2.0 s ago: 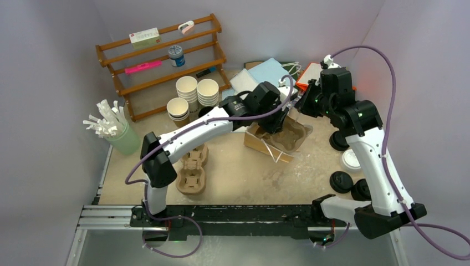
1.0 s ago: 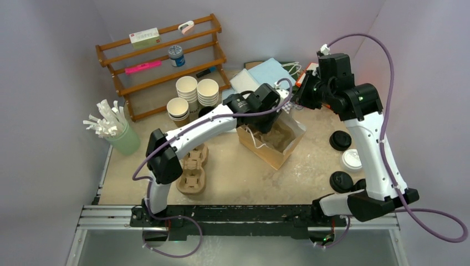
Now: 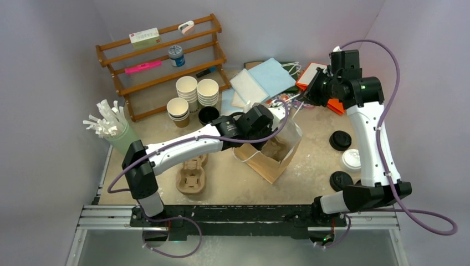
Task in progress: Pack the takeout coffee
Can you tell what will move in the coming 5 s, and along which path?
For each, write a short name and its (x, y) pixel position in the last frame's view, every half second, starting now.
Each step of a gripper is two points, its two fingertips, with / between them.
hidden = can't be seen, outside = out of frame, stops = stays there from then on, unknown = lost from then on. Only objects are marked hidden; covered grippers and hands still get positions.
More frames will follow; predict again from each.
brown paper bag: (270, 149) (270, 149) (269, 151) (269, 152) (270, 153) stops
brown pulp cup carrier: (267, 148) (266, 155) (265, 159) (264, 162) (265, 164) (271, 159) (272, 157) (271, 160) (269, 162) (266, 156) (266, 155)
robot's left gripper: (262, 138)/(266, 142) (262, 149)/(265, 153) (260, 155)/(262, 158) (258, 160)/(261, 164) (262, 160)/(265, 163) (257, 160)/(267, 171) (261, 145)/(275, 160) (263, 155)/(266, 158) (263, 157)/(264, 158) (267, 150)/(267, 151) (263, 158)/(264, 159)
robot's right gripper: (299, 97)/(299, 97) (301, 99)/(301, 99) (303, 108)/(303, 108) (303, 113)/(303, 113) (303, 116)/(303, 116) (303, 117)/(303, 117) (303, 120)/(303, 120) (303, 128)/(303, 128) (301, 143)/(301, 143) (303, 137)/(303, 137) (312, 115)/(312, 115)

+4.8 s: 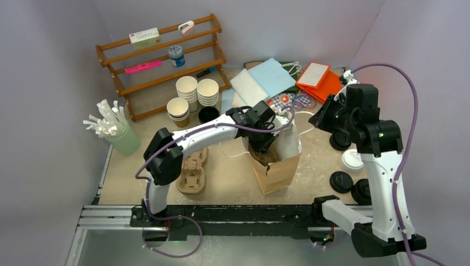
brown paper bag: (273, 157) (270, 154) (264, 146) (265, 138) (275, 130) (282, 123) (282, 123) (282, 123) (271, 126) (259, 129) (257, 136)
brown pulp cup carrier: (265, 152) (267, 160) (266, 147) (267, 135) (271, 127) (275, 126) (275, 126) (275, 126) (266, 129) (256, 132) (258, 140)
robot's left gripper: (266, 154)/(266, 155) (258, 161)/(259, 162) (255, 150)/(256, 151) (256, 141)/(257, 142) (261, 108)/(262, 109) (238, 85)/(257, 89) (243, 76)/(261, 76) (237, 90)/(258, 91) (200, 92)/(217, 84) (217, 82)/(237, 81) (239, 113)/(254, 116)
robot's right gripper: (311, 119)/(311, 119) (302, 112)/(312, 114) (292, 135)/(307, 135) (281, 126)/(295, 125) (279, 107)/(297, 106) (289, 100)/(309, 101) (301, 96)/(316, 98) (301, 112)/(301, 112) (290, 110)/(290, 110) (276, 123)/(276, 123) (271, 129)/(274, 130)

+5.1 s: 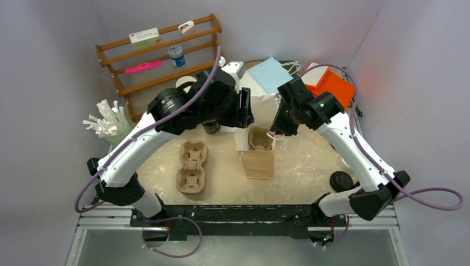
brown paper bag: (258, 137) (261, 139) (261, 139) (257, 138) (256, 139) (256, 147) (250, 154) (253, 155) (253, 154) (250, 156) (247, 155)
brown pulp cup carrier: (259, 141) (262, 143) (262, 143) (256, 141) (252, 141) (251, 148) (249, 156) stops
robot's left gripper: (239, 117)/(253, 119) (239, 119)/(254, 122) (239, 115)/(251, 117) (241, 119)/(243, 119) (243, 119)/(245, 119) (237, 127)/(239, 127) (236, 131)/(237, 131) (233, 135)/(234, 134) (231, 136)/(232, 136) (229, 137)/(230, 136) (222, 140)/(224, 139)
robot's right gripper: (271, 129)/(275, 131) (274, 133)/(280, 136) (273, 135)/(278, 137) (276, 129)/(290, 135) (271, 98)/(274, 100) (253, 129)/(253, 129) (248, 150)/(248, 150) (254, 146)/(254, 146) (240, 132)/(240, 132) (251, 157)/(251, 157) (251, 158)/(251, 158)

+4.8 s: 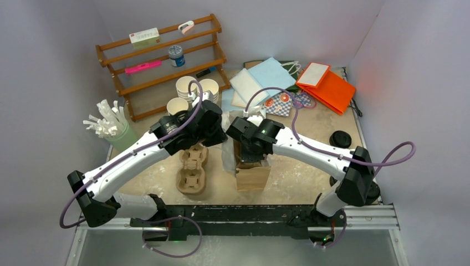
brown paper bag: (248, 155) (245, 155) (244, 155) (246, 154) (255, 147) (253, 143) (251, 140) (251, 140) (253, 137) (254, 131) (257, 128)
brown pulp cup carrier: (249, 157) (248, 158) (248, 158) (249, 156) (254, 149) (253, 146) (253, 143) (254, 143) (256, 143) (256, 137) (257, 130)
robot's left gripper: (226, 138)/(227, 137) (222, 144)/(223, 144) (223, 145)/(224, 145) (223, 140)/(224, 140) (232, 129)/(233, 128) (227, 124)/(228, 124) (225, 125)/(226, 125) (224, 127)/(225, 127) (230, 122)/(231, 122) stops
robot's right gripper: (248, 159)/(248, 159) (247, 153)/(247, 153) (246, 155)/(246, 155) (242, 147)/(242, 147) (248, 137)/(248, 137) (248, 145)/(248, 145) (244, 146)/(244, 146) (248, 145)/(248, 145) (249, 149)/(249, 149) (254, 143)/(254, 143) (257, 130)/(257, 130)

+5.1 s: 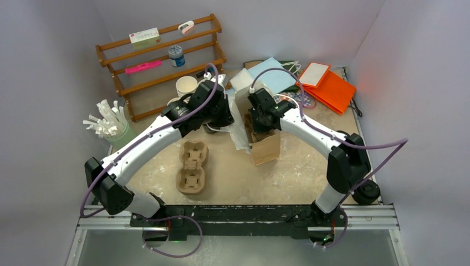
brown paper bag: (258, 127) (258, 126) (258, 125) (258, 125) (256, 123) (257, 117) (258, 116) (257, 119) (258, 121) (260, 119) (267, 116)
brown pulp cup carrier: (258, 129) (258, 129) (258, 128) (258, 128) (256, 129) (261, 123) (262, 120) (259, 123) (258, 125) (259, 122) (263, 121)
robot's left gripper: (232, 120)/(233, 120) (235, 118)/(236, 118) (234, 116)/(235, 116) (236, 117)/(237, 117) (234, 117)/(235, 117) (229, 115)/(230, 115) (231, 110)/(232, 110) (231, 117)/(232, 117) (231, 115)/(232, 115) (236, 110)/(237, 110) (242, 107)/(243, 107)
robot's right gripper: (257, 131)/(257, 131) (258, 142)/(258, 142) (259, 135)/(262, 135) (255, 130)/(255, 130) (252, 131)/(252, 131) (254, 120)/(255, 120) (256, 125)/(258, 124) (252, 127)/(254, 126) (248, 93)/(255, 94) (270, 84)/(294, 88) (293, 100)/(293, 100)

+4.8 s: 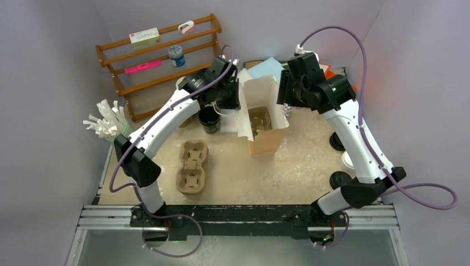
brown paper bag: (263, 116) (273, 115) (276, 111) stops
brown pulp cup carrier: (259, 121) (270, 119) (275, 116) stops
robot's left gripper: (239, 108)/(240, 108) (253, 101)/(254, 101) (248, 93)/(266, 92) (211, 63)/(232, 65) (176, 82)/(190, 75) (173, 91)/(184, 85) (181, 95)/(189, 88) (179, 95)/(186, 88) (180, 95)/(186, 89) (185, 94)/(190, 90) (188, 100)/(193, 95)
robot's right gripper: (281, 98)/(297, 99) (306, 93)/(306, 93) (302, 74)/(325, 82) (296, 62)/(317, 69) (240, 67)/(254, 67) (204, 84)/(213, 81) (202, 93)/(209, 90) (199, 93)/(205, 88) (200, 96)/(204, 92) (201, 92)/(201, 92) (200, 89)/(200, 89)

